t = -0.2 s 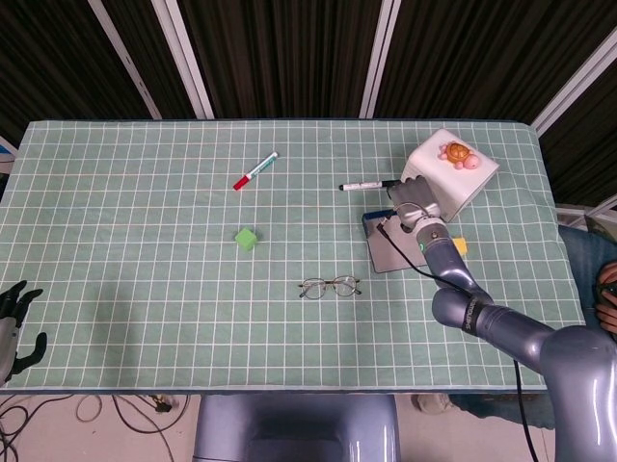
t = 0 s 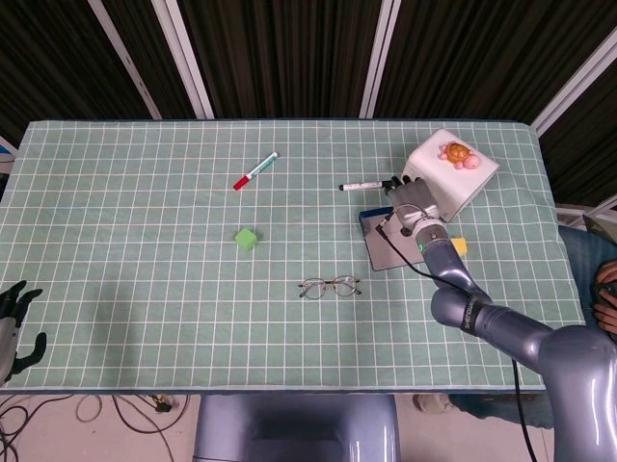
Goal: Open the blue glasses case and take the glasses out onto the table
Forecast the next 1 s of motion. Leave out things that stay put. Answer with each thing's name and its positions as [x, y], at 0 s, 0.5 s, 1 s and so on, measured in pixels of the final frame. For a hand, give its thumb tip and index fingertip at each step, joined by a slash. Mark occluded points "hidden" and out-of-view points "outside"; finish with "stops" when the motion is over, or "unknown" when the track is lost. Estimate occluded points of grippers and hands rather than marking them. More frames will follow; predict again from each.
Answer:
right robot hand: [403, 229]/[386, 186] [402, 225]/[389, 179] [444, 247]/[442, 193]

